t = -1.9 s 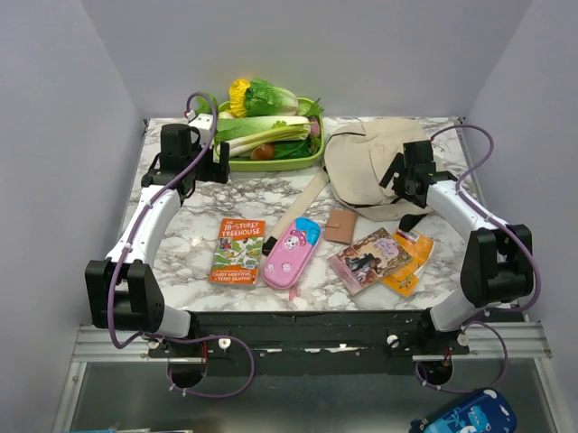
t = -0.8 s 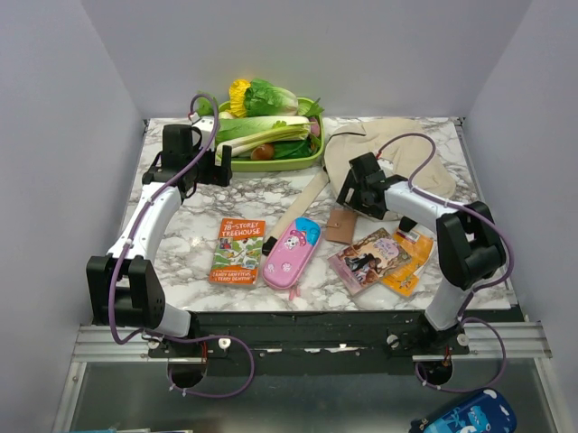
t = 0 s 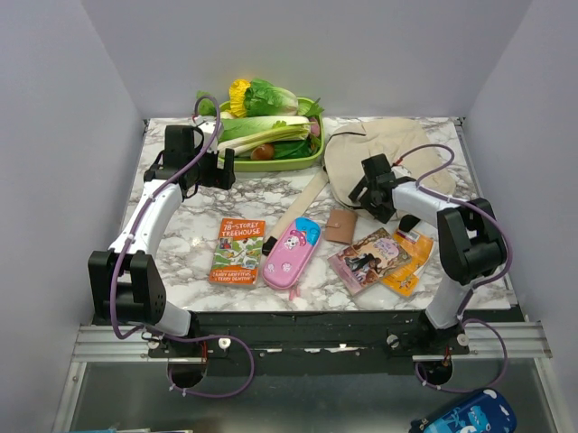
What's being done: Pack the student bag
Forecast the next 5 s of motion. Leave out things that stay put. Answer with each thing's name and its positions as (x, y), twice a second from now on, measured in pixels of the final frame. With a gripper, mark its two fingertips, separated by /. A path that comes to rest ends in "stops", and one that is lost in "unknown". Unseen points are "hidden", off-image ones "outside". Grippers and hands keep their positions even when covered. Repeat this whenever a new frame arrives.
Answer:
beige canvas backpack: (383, 168) (387, 163) (396, 145) (381, 114) (271, 150) (246, 249) (245, 264) (245, 264) (245, 264) (248, 256) (247, 250)
robot's left gripper: (206, 172)/(234, 179) (206, 172)/(233, 178) (205, 170)/(233, 176) (194, 167)/(223, 168) (161, 167)/(186, 157) (169, 157)/(196, 155) (232, 177)/(256, 191) (232, 194)/(255, 209) (224, 197)/(245, 210) (218, 199)/(218, 199) (200, 186)/(201, 186)
robot's right gripper: (356, 201)/(375, 216) (370, 205)/(370, 205) (384, 126)/(384, 126) (386, 56)/(386, 56) (272, 116)/(272, 116) (290, 242)/(291, 241) (309, 245)/(321, 227) (294, 247)/(312, 230) (300, 257)/(312, 245) (305, 248)/(305, 248) (291, 215)/(291, 215)

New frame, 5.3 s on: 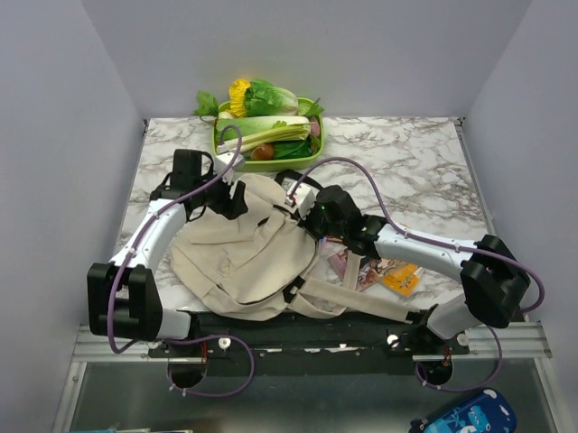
robot's left gripper: (230, 196)/(246, 208) (251, 206)/(264, 223) (259, 211)/(266, 223) (266, 222)/(266, 222) (257, 216)/(257, 216) (254, 218)/(254, 218) (267, 218)/(267, 218) (263, 217)/(263, 217) stops
robot's right gripper: (300, 220)/(300, 220) (299, 218)/(299, 218) (298, 218)/(298, 218) (298, 217)/(298, 217) (306, 212)/(306, 212) (301, 214)/(311, 206) (284, 215)/(294, 203) (272, 216)/(279, 205) (273, 215)/(277, 209) (275, 214)/(275, 214) (288, 208)/(288, 208)

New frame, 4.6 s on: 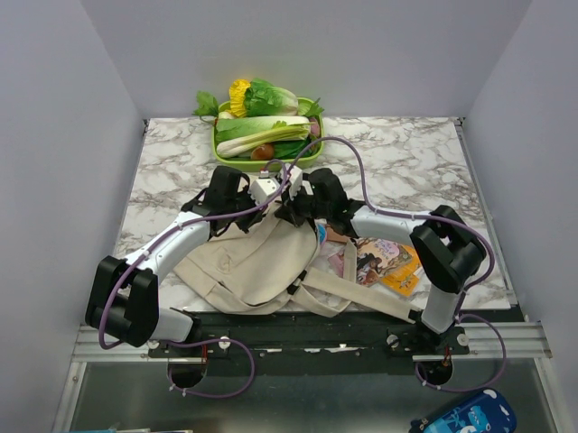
beige canvas backpack: (248, 246) (248, 247) (247, 247) (246, 247) (246, 248) (245, 248) (245, 249) (246, 250) (252, 246) (259, 240) (257, 239)
robot's left gripper: (262, 219)/(262, 219) (258, 217)/(258, 217) (259, 217)/(259, 217) (259, 217)/(259, 217) (259, 217)/(259, 217) (260, 217)/(260, 217) (260, 217)/(260, 217) (252, 221)/(252, 221) (233, 235)/(233, 235) (214, 245)/(215, 247) (227, 211)/(238, 222)
robot's right gripper: (275, 214)/(275, 214) (289, 208)/(289, 208) (276, 206)/(283, 196) (273, 213)/(280, 202) (273, 213)/(276, 207) (269, 212)/(270, 209) (271, 215)/(271, 215) (277, 208)/(277, 208) (281, 208)/(281, 208) (292, 202)/(292, 202) (289, 203)/(289, 203)

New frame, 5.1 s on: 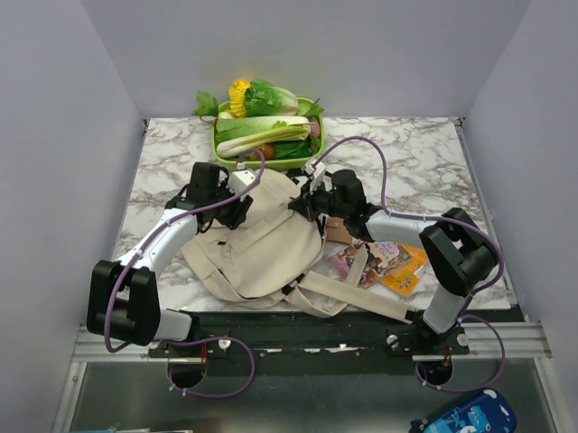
brown leather wallet: (340, 226) (340, 226) (340, 226) (340, 226) (340, 226) (340, 226) (335, 227) (330, 227) (329, 228) (332, 205) (300, 207)
robot's left gripper: (234, 209)/(245, 219) (244, 225)/(254, 237) (245, 228)/(250, 233) (242, 219)/(242, 219) (228, 211)/(228, 211) (226, 212)/(226, 212) (227, 213)/(227, 213) (227, 214)/(227, 214) (228, 214)/(228, 214) (228, 212)/(228, 212) (229, 208)/(229, 208)
robot's right gripper: (288, 205)/(288, 205) (286, 207)/(286, 207) (286, 209)/(286, 209) (287, 211)/(287, 211) (290, 208)/(299, 199) (343, 201)/(364, 202) (338, 213)/(356, 217) (328, 214)/(339, 220) (327, 227)/(332, 230) (344, 197)/(344, 197) (290, 214)/(290, 214)

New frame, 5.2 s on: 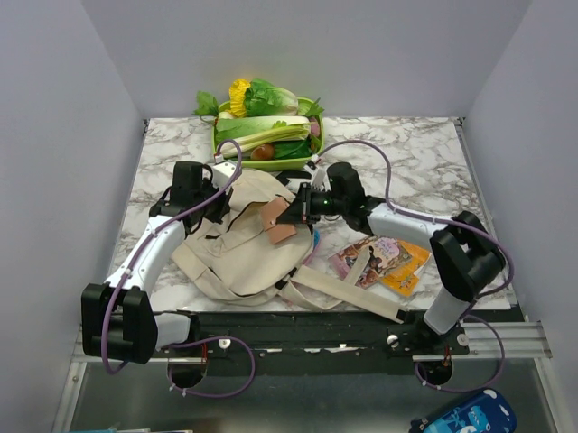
brown leather wallet: (277, 220) (262, 219) (254, 219) (258, 219) (259, 219) (255, 218) (251, 216) (253, 216) hidden hidden hidden
robot's left gripper: (229, 208)/(229, 208) (230, 208)/(230, 208) (233, 209)/(233, 209) (235, 210)/(235, 210) (235, 210)/(235, 210) (235, 211)/(235, 211) (235, 212)/(235, 212) (235, 212)/(235, 212) (235, 212)/(235, 212) (235, 212)/(235, 212) (229, 218)/(235, 224)
robot's right gripper: (279, 220)/(279, 220) (258, 224)/(258, 224) (250, 212)/(254, 214) (257, 214)/(271, 214) (284, 229)/(287, 227) (273, 227)/(273, 227) (256, 210)/(256, 210) (267, 218)/(267, 218) (258, 227)/(258, 227) (245, 215)/(245, 215) (270, 224)/(277, 220)

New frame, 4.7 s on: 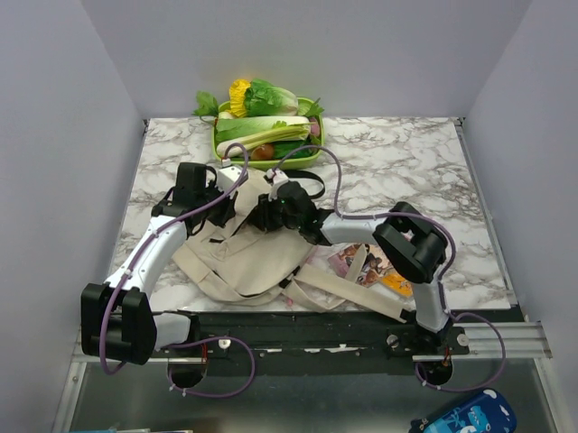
robot's left gripper: (234, 212)/(235, 213) (221, 229)/(225, 236) (214, 250)/(217, 256) (213, 238)/(215, 245) (216, 238)/(218, 251) (216, 237)/(218, 251) (220, 244)/(220, 244) (224, 229)/(224, 229) (231, 228)/(231, 228) (226, 217)/(226, 217) (227, 220)/(227, 220)
robot's right gripper: (250, 220)/(255, 218) (277, 226)/(285, 222) (282, 229)/(290, 226) (283, 230)/(291, 226) (283, 230)/(291, 227) (284, 231)/(291, 228) (285, 230)/(290, 228) (286, 223)/(291, 221) (248, 252)/(255, 240) (294, 230)/(313, 220) (305, 245)/(326, 243)

